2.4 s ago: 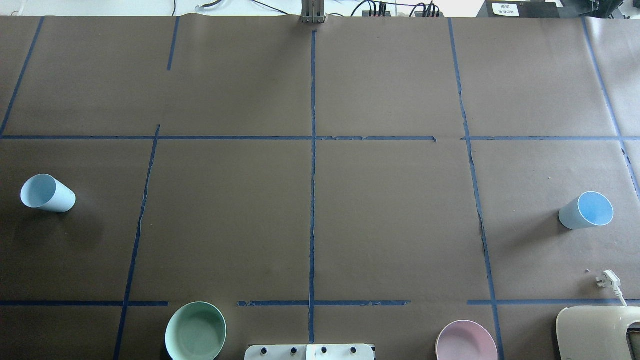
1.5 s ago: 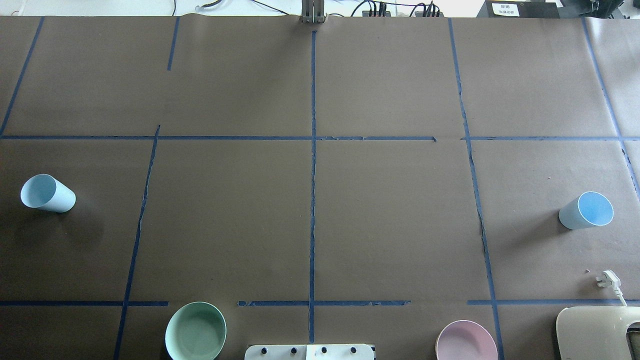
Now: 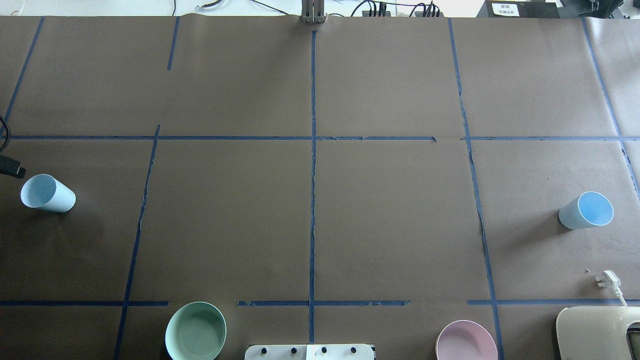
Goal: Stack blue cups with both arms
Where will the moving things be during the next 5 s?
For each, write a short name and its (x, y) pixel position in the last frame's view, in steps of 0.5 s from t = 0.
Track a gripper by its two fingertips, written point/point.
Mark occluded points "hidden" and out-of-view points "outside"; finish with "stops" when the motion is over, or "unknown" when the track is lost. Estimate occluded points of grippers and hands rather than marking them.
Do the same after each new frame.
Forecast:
pale blue cup: (47, 193) (46, 194) (45, 196) (57, 196) (127, 172) (230, 166) (283, 183) (317, 193) stops
robot's left gripper: outside/(26, 175) outside/(37, 198) (13, 198)/(41, 201) (46, 196)/(47, 196) (101, 168)/(102, 168) (219, 170)/(220, 169) (296, 191)/(297, 191) (300, 197)/(310, 195) (250, 177)/(290, 175) (109, 132)/(149, 141) outside

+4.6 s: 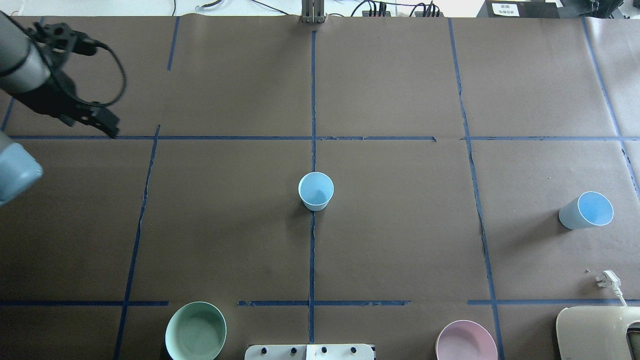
blue cup: (586, 211) (586, 211) (586, 211) (586, 211) (586, 211) (585, 211) (582, 210) (553, 193) (443, 161) (345, 160) (326, 170)
robot's left gripper: (83, 126)/(123, 137) outside outside stops
robot's right gripper: outside outside outside (629, 183)/outside (599, 201)/(634, 202) (586, 214)/(618, 213) (586, 213)/(595, 213) (567, 199)/(568, 199) (458, 168)/(460, 168) (344, 168)/(346, 169) (329, 183)/(330, 183)

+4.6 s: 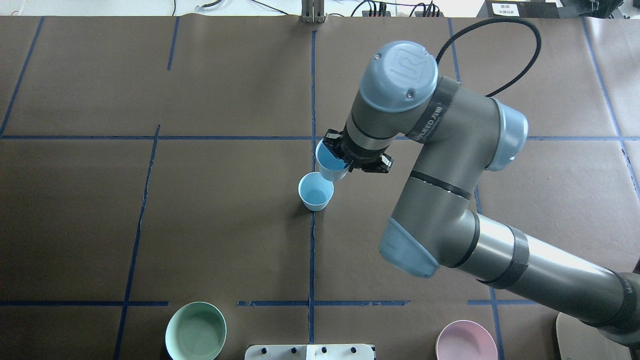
blue cup: (332, 160) (325, 172) (318, 183) stops
robot's right gripper: (338, 169)/(339, 170) (328, 185)/(330, 185) (320, 188)/(337, 196) (364, 146)/(404, 157) (515, 112)/(556, 112) outside outside stops

